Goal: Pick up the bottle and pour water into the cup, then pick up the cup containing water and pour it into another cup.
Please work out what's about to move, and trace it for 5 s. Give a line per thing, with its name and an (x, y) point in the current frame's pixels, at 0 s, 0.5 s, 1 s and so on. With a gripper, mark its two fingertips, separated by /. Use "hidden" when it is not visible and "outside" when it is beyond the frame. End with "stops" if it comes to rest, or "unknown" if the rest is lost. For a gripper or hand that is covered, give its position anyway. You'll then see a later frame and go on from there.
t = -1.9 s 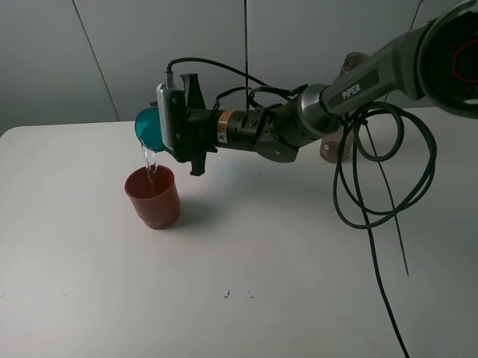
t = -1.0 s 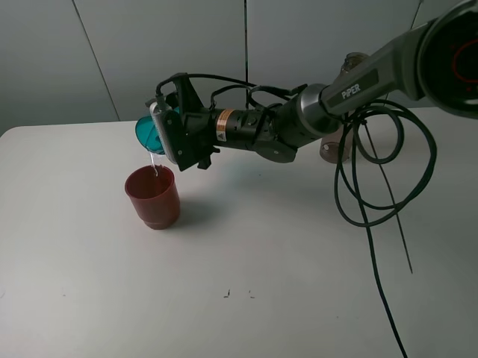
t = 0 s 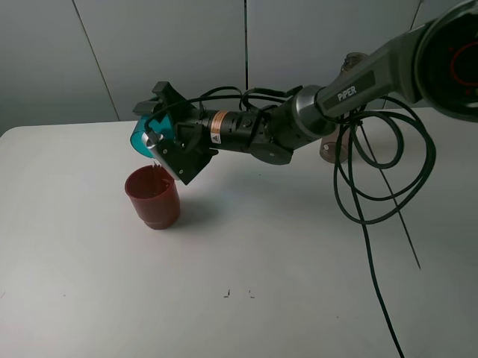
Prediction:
teal translucent cup: (154, 135) (147, 139) (143, 125) (152, 75) (219, 82) (285, 113) (321, 137) (319, 150) (316, 166) stops
black robot gripper: (164, 148)/(134, 111) (159, 152)/(125, 115) (147, 143)/(131, 101) (140, 100)/(162, 63) (193, 93)/(230, 77) (253, 119)/(293, 110) (290, 142)/(330, 134) (289, 154)/(328, 146) (288, 171)/(327, 160) stops

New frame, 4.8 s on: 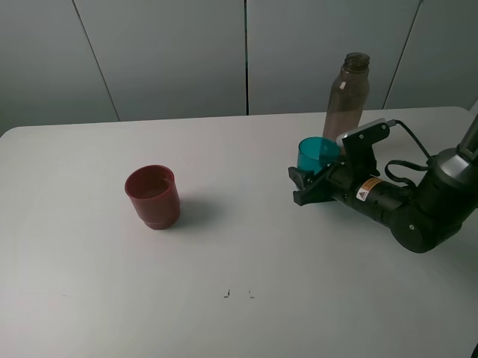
black robot gripper: (289, 171)/(328, 161) (290, 175)/(328, 165) (287, 177)/(326, 166) (309, 171)/(338, 162) (332, 166)/(351, 158) (354, 161)/(363, 155) outside outside outside outside outside

